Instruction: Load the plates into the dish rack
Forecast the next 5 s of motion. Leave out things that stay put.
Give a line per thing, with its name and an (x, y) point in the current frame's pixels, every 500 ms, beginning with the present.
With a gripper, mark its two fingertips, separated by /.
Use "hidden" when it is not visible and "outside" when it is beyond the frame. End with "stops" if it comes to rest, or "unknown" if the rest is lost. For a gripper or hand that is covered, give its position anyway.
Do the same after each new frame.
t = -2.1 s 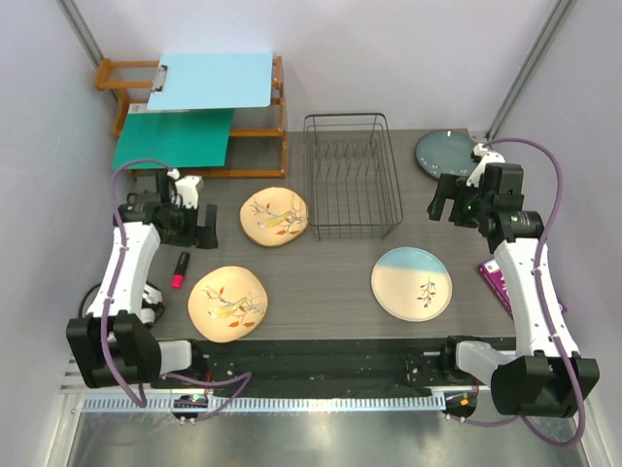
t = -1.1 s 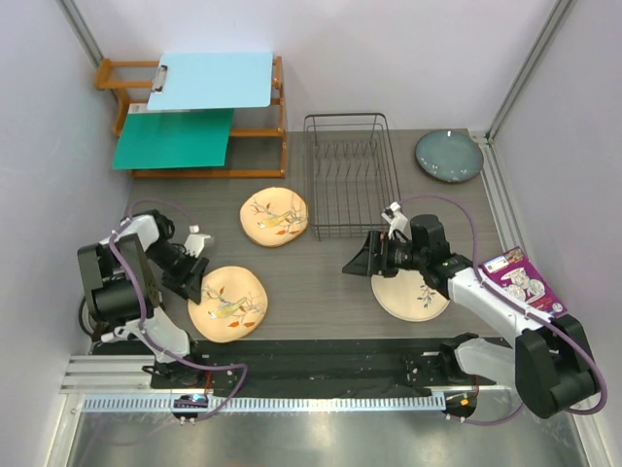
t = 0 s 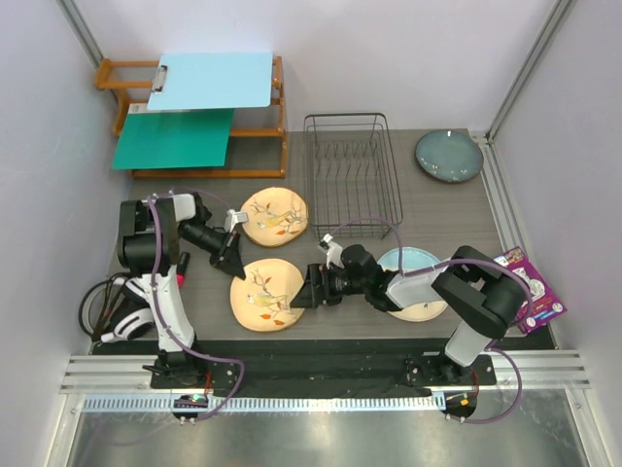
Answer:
tan plate with bird pattern: (268, 295) (274, 293) (275, 292) (286, 259) (327, 123) (399, 114) (395, 124) (385, 119) (378, 123) (375, 133) (374, 143)
robot's left gripper: (246, 278)/(246, 278) (251, 279)/(252, 279) (249, 282)/(255, 278) (219, 237)/(235, 241) (198, 224)/(227, 234) (199, 218)/(230, 225) (201, 225)/(232, 227) (204, 231)/(235, 231) (205, 232)/(235, 231) (205, 236)/(236, 235) (218, 244)/(244, 234)
robot's right gripper: (292, 304)/(308, 301) (286, 294)/(300, 294) (296, 294)/(298, 294) (304, 270)/(307, 269) (364, 110)/(369, 109) (416, 122)/(421, 122) (411, 130)/(416, 130) (397, 119)/(401, 119) (389, 122)/(393, 122) (385, 134)/(389, 134) (379, 142)/(387, 142)

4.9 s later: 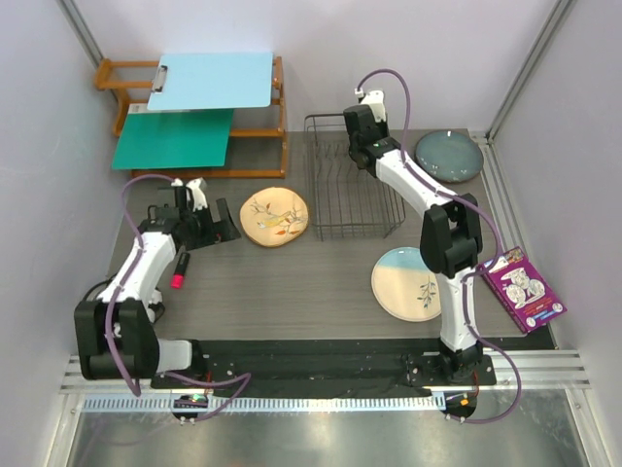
tan plate with bird pattern: (274, 216) (274, 216) (275, 216) (278, 235) (288, 266) (305, 292) (312, 296) (312, 286) (328, 229) (363, 138) hidden
robot's left gripper: (211, 242)/(240, 235) (226, 237)/(250, 225) (241, 227)/(254, 219) (252, 233)/(252, 233) (257, 278)/(257, 278) (276, 304)/(276, 304) (281, 304)/(281, 303) (265, 286)/(279, 280) (229, 213)/(247, 215) (227, 223)/(245, 223) (228, 229)/(246, 227)
robot's right gripper: (382, 139)/(388, 139) (376, 151)/(392, 151) (368, 149)/(392, 149) (344, 246)/(367, 238) (342, 297)/(360, 293) (334, 288)/(349, 292) (327, 289)/(335, 291) (335, 287)/(337, 287) (346, 205)/(348, 204) (381, 134)/(384, 134) (378, 118)/(381, 117)

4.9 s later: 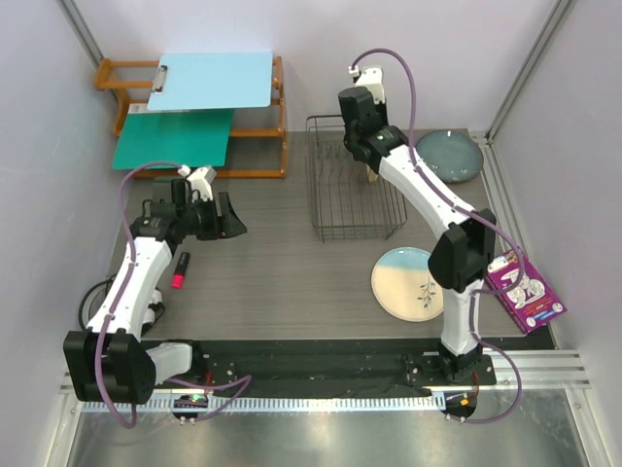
tan plate with bird pattern: hidden (362, 124) (360, 133) (359, 144) stops
cream and light blue plate: (412, 284) (412, 284) (412, 284) (412, 284) (412, 284) (412, 284) (412, 284) (412, 284) (406, 284) (381, 285) (362, 288)
robot's left gripper: (228, 230)/(246, 228) (228, 230)/(246, 228) (229, 230)/(247, 228) (229, 234)/(247, 232) (227, 237)/(249, 233) (281, 259)/(299, 258) (340, 273)/(353, 277) (350, 274)/(367, 278) (347, 272)/(365, 275) (329, 272)/(345, 270) (322, 274)/(329, 272)
robot's right gripper: (380, 120)/(383, 120) (373, 120)/(375, 119) (371, 126)/(373, 125) (361, 144)/(363, 144) (352, 143)/(371, 136) (394, 154)/(433, 147) (431, 235)/(467, 234) (427, 265)/(452, 270) (424, 275)/(447, 282) (398, 269)/(416, 277) (381, 275)/(395, 290)

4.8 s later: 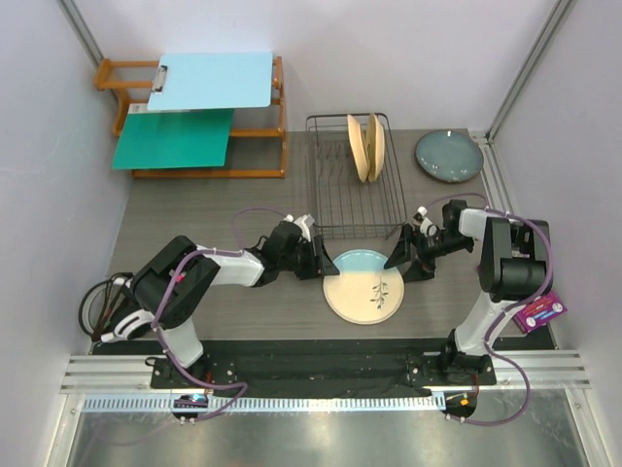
cream and light blue plate: (363, 287) (360, 289) (358, 289) (366, 281) (364, 229) (348, 154) hidden hidden (354, 137) (358, 147) (358, 147)
robot's left gripper: (327, 274)/(338, 271) (322, 275)/(322, 275) (324, 278)/(324, 278) (321, 277)/(325, 275) (282, 258)/(294, 256) (270, 236)/(283, 238) (263, 247)/(277, 249) (265, 245)/(279, 247) (264, 248)/(278, 250) (264, 248)/(278, 250) (262, 242)/(280, 244)
robot's right gripper: (385, 268)/(400, 280) (377, 279)/(390, 295) (371, 284)/(378, 292) (377, 272)/(379, 274) (391, 221)/(395, 221) (347, 142)/(352, 141) (353, 117)/(358, 117) (357, 119)/(362, 118) (351, 133)/(355, 132) (351, 138)/(364, 135) (361, 114)/(385, 111)

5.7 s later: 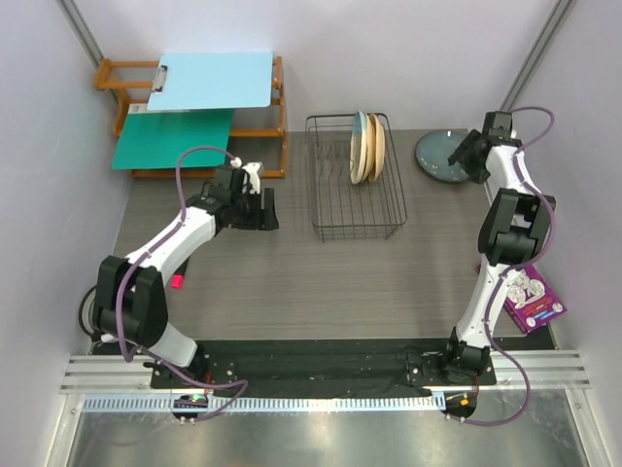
dark teal plate: (449, 156) (449, 156) (449, 156) (443, 152) (438, 176) (452, 205) (432, 236) (415, 256) (395, 274) (368, 283) (345, 272)
robot's left gripper: (256, 223)/(277, 224) (259, 225)/(279, 225) (268, 226)/(286, 225) (271, 223)/(288, 222) (274, 225)/(291, 224) (275, 232)/(292, 229) (274, 236)/(291, 233) (274, 239)/(290, 236) (275, 262)/(291, 253) (284, 271)/(296, 263) (302, 276)/(311, 271)
robot's right gripper: (452, 165)/(469, 178) (455, 181)/(468, 200) (453, 177)/(463, 197) (452, 173)/(452, 175) (451, 197)/(452, 199) (472, 223)/(474, 226) (463, 251)/(466, 253) (465, 259)/(469, 260) (431, 268)/(434, 267) (401, 275)/(405, 275) (374, 268)/(377, 269)

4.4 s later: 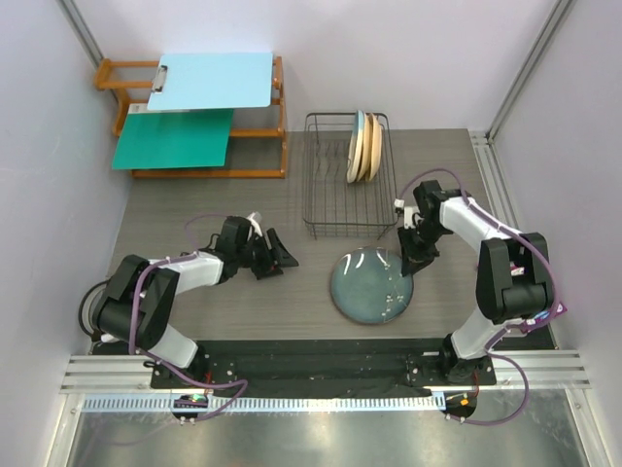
dark teal plate: (372, 285) (349, 274) (337, 272) (339, 278) (344, 284) (350, 279) (358, 250) (369, 191) (374, 145) (373, 108) (334, 108)
robot's left gripper: (283, 270)/(297, 262) (299, 276)/(308, 271) (312, 271)/(312, 271) (315, 280)/(315, 280) (320, 286)/(321, 286) (317, 287)/(330, 283) (285, 264)/(300, 267) (274, 227)/(274, 227) (277, 230)/(277, 230) (302, 211)/(302, 211) (300, 215)/(313, 216)
robot's right gripper: (406, 274)/(409, 274) (377, 269)/(380, 270) (367, 274)/(374, 276) (359, 289)/(365, 297) (368, 293)/(372, 298) (373, 287)/(374, 288) (386, 276)/(387, 276) (399, 227)/(400, 227) (407, 149)/(409, 150) (393, 127)/(395, 127) (358, 123)/(360, 123)

